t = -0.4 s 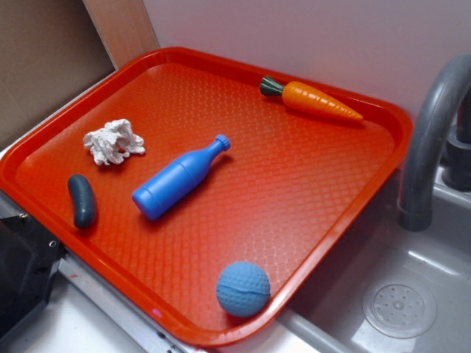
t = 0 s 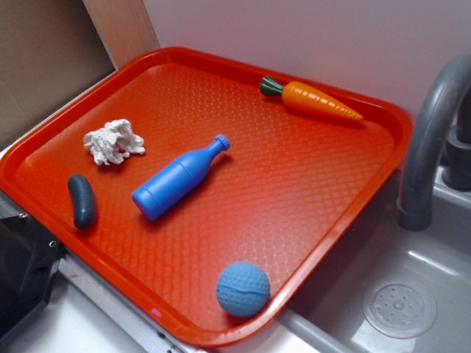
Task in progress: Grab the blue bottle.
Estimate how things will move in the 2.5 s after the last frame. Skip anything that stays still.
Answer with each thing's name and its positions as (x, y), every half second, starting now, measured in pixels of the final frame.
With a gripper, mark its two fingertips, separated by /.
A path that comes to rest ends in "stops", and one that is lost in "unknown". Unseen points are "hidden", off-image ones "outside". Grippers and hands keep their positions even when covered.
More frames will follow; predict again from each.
blue plastic bottle: (177, 180) (175, 178) (176, 179) (177, 180) (168, 184) (160, 188)
robot's right gripper: outside (54, 43)/(90, 52) (141, 110)/(172, 131) (168, 150)/(198, 175) (177, 171)/(208, 199) (160, 164)/(184, 188)

